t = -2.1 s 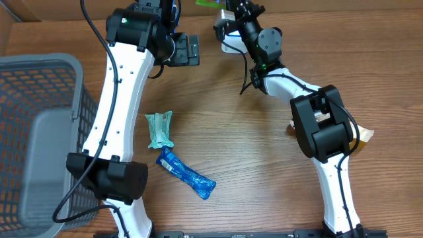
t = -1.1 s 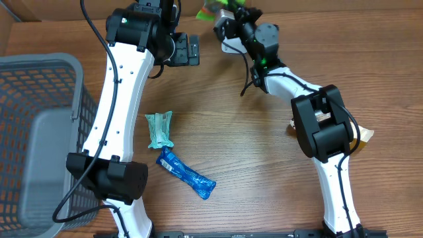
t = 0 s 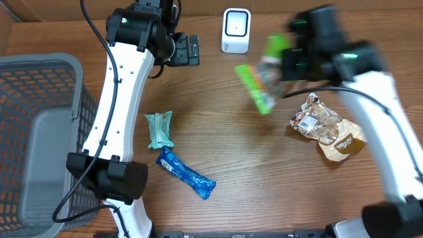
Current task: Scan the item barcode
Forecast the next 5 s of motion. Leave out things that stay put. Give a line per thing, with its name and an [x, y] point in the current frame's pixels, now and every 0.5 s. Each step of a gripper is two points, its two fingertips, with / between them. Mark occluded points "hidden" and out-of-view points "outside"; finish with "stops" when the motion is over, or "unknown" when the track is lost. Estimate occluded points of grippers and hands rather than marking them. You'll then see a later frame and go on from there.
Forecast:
green snack bag: [268, 74] [309, 90] [350, 106] stops
robot's left gripper: [159, 59]/[194, 56] [159, 59]/[194, 56] [163, 65]/[199, 61] [113, 53]/[159, 49] [63, 107]/[111, 93] [36, 131]/[77, 106] stops
robot's right gripper: [290, 66]/[290, 66] [357, 103]/[357, 103] [337, 87]/[354, 97] [253, 93]/[269, 93] [196, 160]/[207, 147] [191, 186]/[204, 161] [160, 173]/[174, 153] [171, 158]/[178, 152] [166, 162]/[173, 157] [174, 154]/[174, 154] [186, 136]/[195, 134]

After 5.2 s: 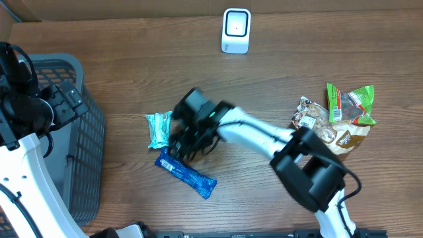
long blue snack pack: [186, 173] [186, 171] [203, 147] [210, 134] [217, 120] [223, 109] [231, 92] [236, 69] [251, 52] [252, 34] [258, 22]
robot's right gripper: [168, 158]/[187, 149] [173, 159]/[177, 157] [195, 132]/[195, 132] [226, 81]/[241, 86] [218, 107]/[232, 110] [224, 109]/[227, 110] [227, 89]/[228, 89] [234, 76]/[234, 76] [250, 55]/[250, 55] [255, 13]/[255, 13] [266, 20]/[266, 20]

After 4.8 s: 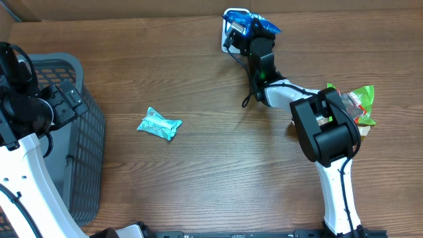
long blue snack pack: [252, 23] [262, 22] [254, 22] [243, 30] [234, 60] [225, 90] [225, 102] [232, 103] [246, 102] [278, 96] [280, 96]
robot's right gripper: [257, 22]/[257, 22] [266, 19]/[266, 19] [257, 20]/[257, 20] [247, 23]/[247, 23] [251, 30]/[251, 29] [256, 102]/[256, 102] [211, 74]/[236, 68] [208, 93]/[219, 96] [242, 90]/[251, 97] [292, 84]/[306, 92] [252, 80]/[270, 78]

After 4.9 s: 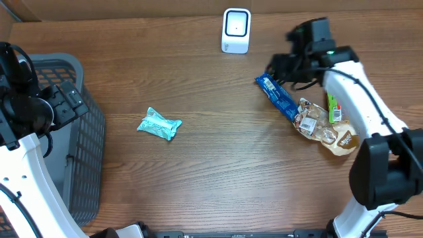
long blue snack pack: [278, 96] [289, 95] [300, 95] [309, 95] stops
small teal packet: [159, 124] [159, 124] [159, 124] [159, 124] [159, 124] [161, 124] [167, 122] [206, 109] [211, 107] [208, 108] [203, 109]
robot's right gripper: [268, 70]/[285, 72] [251, 101]/[266, 96] [300, 90]/[317, 94] [258, 61]/[277, 67] [182, 110]/[204, 114] [161, 126]/[180, 129] [180, 133]/[181, 133] [214, 120]/[226, 121] [217, 96]/[233, 102] [212, 94]/[229, 92] [210, 101]/[218, 102]

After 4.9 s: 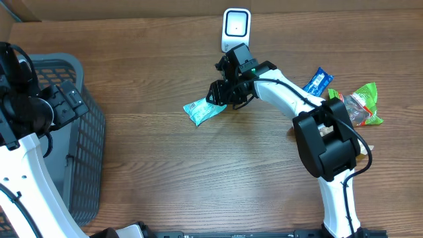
small teal packet: [204, 110] [200, 109] [205, 99] [225, 70] [240, 56] [262, 30] hidden [247, 2] [250, 5] [248, 7] [243, 9]
robot's right gripper: [209, 100]/[219, 100] [211, 104]/[211, 104] [210, 105]/[210, 105] [238, 64]/[238, 64] [262, 49]/[262, 49] [274, 21]/[275, 21] outside outside [257, 7]/[257, 7] [250, 9]/[250, 9] [247, 10]/[247, 10]

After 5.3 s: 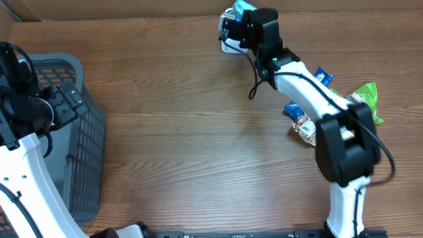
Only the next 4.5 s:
small teal packet: [243, 9] [283, 52] [324, 95] [330, 110] stops
robot's left gripper: [37, 128]/[78, 103] [37, 128]/[78, 103] [37, 128]/[78, 103] [37, 128]/[78, 103] [37, 128]/[78, 103] [37, 128]/[78, 103] [37, 128]/[78, 103] [37, 128]/[78, 103] [37, 128]/[78, 103] [55, 108]/[97, 90]
robot's right gripper: [246, 14]/[246, 14] [269, 76]/[269, 76] [336, 95]/[339, 96] [325, 77]/[356, 90] [343, 130]/[386, 133] [334, 110]/[377, 106] [311, 134]/[346, 128] [309, 136]/[343, 131] stops

